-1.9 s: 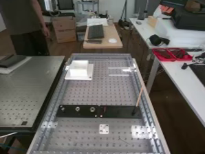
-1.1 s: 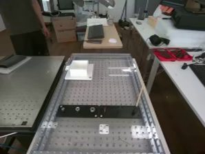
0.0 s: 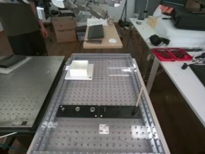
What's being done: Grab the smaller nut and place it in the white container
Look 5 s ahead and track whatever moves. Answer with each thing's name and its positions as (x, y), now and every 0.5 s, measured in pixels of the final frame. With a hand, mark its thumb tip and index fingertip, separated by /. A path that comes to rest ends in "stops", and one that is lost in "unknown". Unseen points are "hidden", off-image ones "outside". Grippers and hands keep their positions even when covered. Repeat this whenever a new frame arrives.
white and grey robot hand: (106, 17)/(119, 4) (93, 37)/(107, 25) (77, 57)/(91, 45) (68, 76)/(82, 66) (67, 90)/(81, 80) (73, 99)/(84, 89) (78, 109)/(87, 98) (80, 112)/(89, 101) (82, 113)/(89, 102) (82, 115)/(88, 104) (82, 116)/(88, 105)

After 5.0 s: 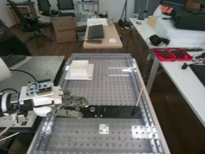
white and grey robot hand: (82, 116)/(88, 105) (83, 117)/(88, 106) (83, 117)/(89, 106) (84, 117)/(90, 106) (82, 118)/(87, 107) (83, 118)/(88, 107) (83, 119)/(88, 108) (82, 119)/(89, 109) stops

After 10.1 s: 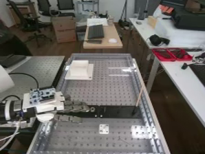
white and grey robot hand: (82, 121)/(89, 110) (82, 121)/(89, 110) (83, 122)/(90, 111) (83, 121)/(91, 110) (85, 120)/(92, 109) (86, 115)/(92, 103) (87, 97)/(93, 88) (90, 75)/(95, 65) (94, 62)/(99, 54) (95, 60)/(99, 53) (95, 64)/(99, 57)

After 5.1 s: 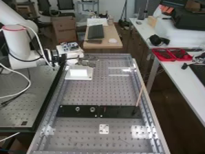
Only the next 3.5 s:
white and grey robot hand: (95, 66)/(99, 59) (95, 67)/(100, 60) (98, 60)/(103, 53) (109, 37)/(119, 25) (104, 43)/(120, 30) (94, 72)/(117, 57) (98, 75)/(121, 59) (101, 76)/(123, 61)

